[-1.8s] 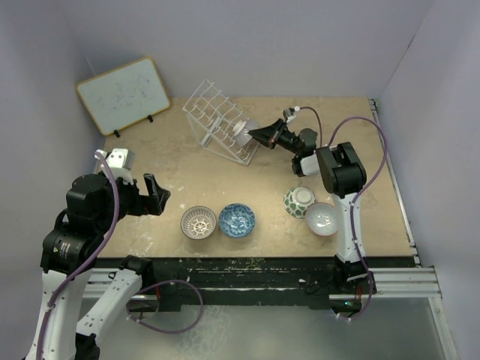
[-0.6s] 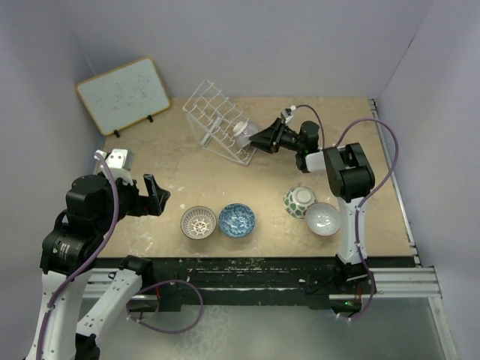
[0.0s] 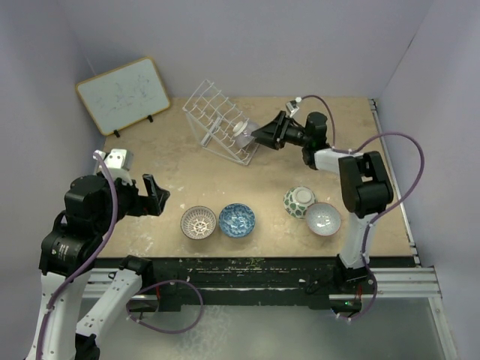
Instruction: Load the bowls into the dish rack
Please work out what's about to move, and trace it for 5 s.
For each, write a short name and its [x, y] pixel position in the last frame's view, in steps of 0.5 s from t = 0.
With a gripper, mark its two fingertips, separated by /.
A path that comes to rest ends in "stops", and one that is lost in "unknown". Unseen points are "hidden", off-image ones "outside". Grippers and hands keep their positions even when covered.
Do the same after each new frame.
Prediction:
blue and white patterned bowl: [237, 220] [237, 220] [237, 220] [237, 220] [239, 218] [240, 214] [238, 191] [236, 155] [235, 119] [237, 117] [239, 121]
robot's left gripper: [139, 189]/[168, 192] [138, 188]/[167, 192] [123, 186]/[154, 189] [106, 190]/[140, 192] [103, 194]/[137, 195] stops
robot's right gripper: [252, 134]/[255, 140] [261, 155]/[275, 157] [236, 222]/[250, 212] [224, 236]/[237, 223] [228, 236]/[232, 231] [229, 226]/[229, 226] [224, 195]/[224, 194] [230, 130]/[230, 130] [235, 108]/[235, 108] [241, 112]/[241, 112] [242, 114]/[242, 114]

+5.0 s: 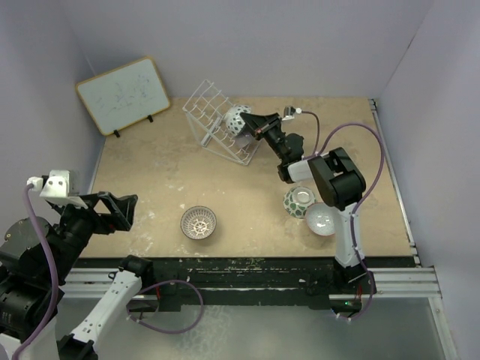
robot's left gripper: [101, 193]/[135, 195] [102, 192]/[136, 194] [102, 192]/[136, 194] [102, 192]/[136, 194] [102, 192]/[136, 194] [101, 192]/[135, 194] [90, 195]/[125, 196] [86, 197]/[121, 198] [83, 200]/[119, 200] stops
robot's right gripper: [242, 114]/[242, 114] [240, 116]/[240, 116] [241, 117]/[241, 119] [245, 122]/[244, 127] [250, 124]/[249, 129] [255, 131]/[254, 136] [231, 137]/[238, 140] [187, 214]/[203, 206] [184, 249]/[196, 236] [192, 240]/[198, 233] [196, 231]/[196, 230]

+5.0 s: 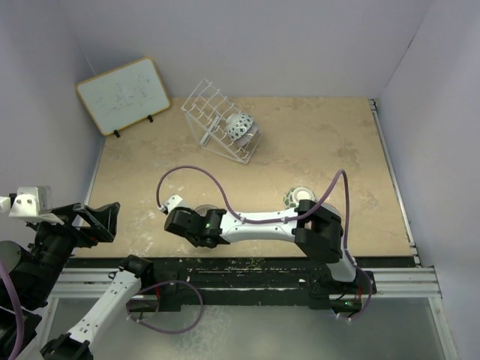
brown and cream patterned bowl: [205, 220] [203, 163] [222, 129] [237, 102] [234, 107] [232, 113] [230, 116] [230, 116] [230, 117] [232, 119] [233, 120]
robot's left gripper: [81, 202]/[117, 202] [80, 202]/[116, 202] [74, 202]/[111, 202] [72, 204]/[108, 204] stops
robot's right gripper: [196, 232]/[196, 231] [195, 168]/[196, 168] [219, 117]/[219, 117] [243, 98]/[243, 99] [243, 104]/[243, 105] [239, 107]/[239, 107] [239, 111]/[239, 111] [239, 111]/[239, 111] [238, 109]/[237, 110] [238, 111]/[237, 114] [242, 113]/[239, 120]

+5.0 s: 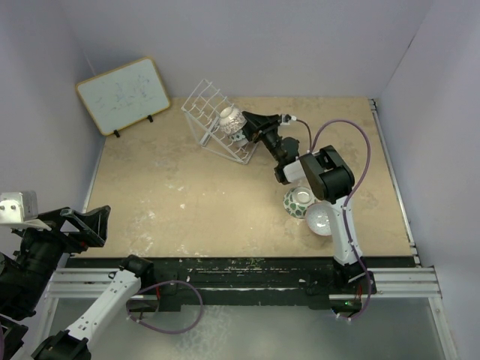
robot's left gripper: [70, 206]/[107, 206] [70, 206]/[107, 206] [70, 206]/[107, 206] [70, 206]/[107, 206] [70, 206]/[107, 206] [78, 206]/[114, 207] [87, 204]/[122, 206] stops
robot's right gripper: [242, 113]/[238, 120] [245, 116]/[241, 123] [249, 121]/[245, 128] [252, 125]/[248, 132] [259, 120]/[255, 126] [289, 147]/[300, 154] [314, 212]/[327, 216] [302, 225]/[321, 228] [298, 220]/[313, 222] [302, 221]/[313, 222] [306, 223]/[313, 224]

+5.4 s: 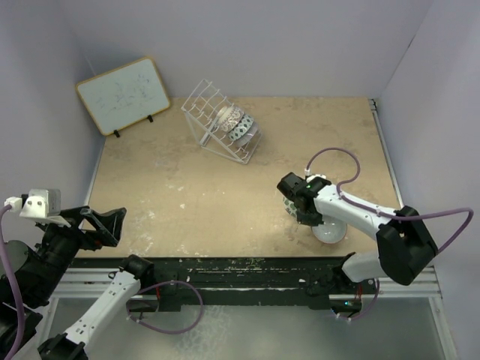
grey bowl with red rim: [329, 227] [303, 192] [260, 140] [222, 95] [220, 98] [222, 106] [223, 110] [225, 112] [226, 114] stops
robot's left gripper: [89, 205]/[123, 208] [88, 206]/[122, 208] [70, 208]/[106, 211] [68, 208]/[104, 209] [67, 209]/[104, 209] [69, 209]/[105, 209] [71, 209]/[107, 208] stops
robot's right gripper: [312, 224]/[313, 224] [298, 191]/[298, 191] [230, 133]/[230, 133] [223, 93]/[223, 93] [226, 96]/[226, 96] [227, 102]/[227, 102] [229, 107]/[229, 107] [229, 107]/[229, 107] [230, 109]/[229, 110] [231, 115]/[230, 119] [230, 112]/[229, 117]

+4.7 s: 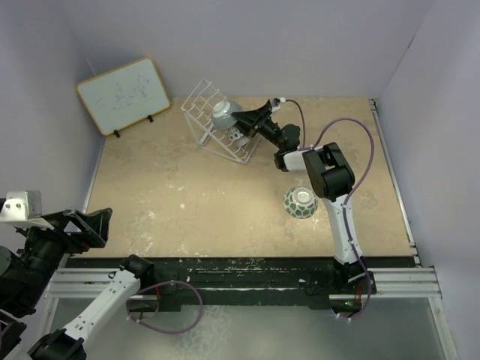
robot's left gripper: [73, 209]/[109, 208] [73, 209]/[109, 208] [72, 209]/[108, 208] [70, 210]/[106, 208] [68, 211]/[104, 209] [68, 211]/[104, 210] [67, 212]/[103, 211] [67, 212]/[103, 211] [75, 209]/[110, 209] [86, 204]/[120, 206] [95, 199]/[127, 202]
robot's right gripper: [232, 114]/[230, 119] [229, 112]/[228, 117] [227, 109]/[227, 115] [228, 110]/[229, 117] [230, 112]/[232, 120] [232, 118]/[234, 125] [233, 110]/[236, 118] [238, 114]/[243, 122] [264, 144]/[283, 155] [292, 170]/[318, 180] [294, 183]/[321, 190]

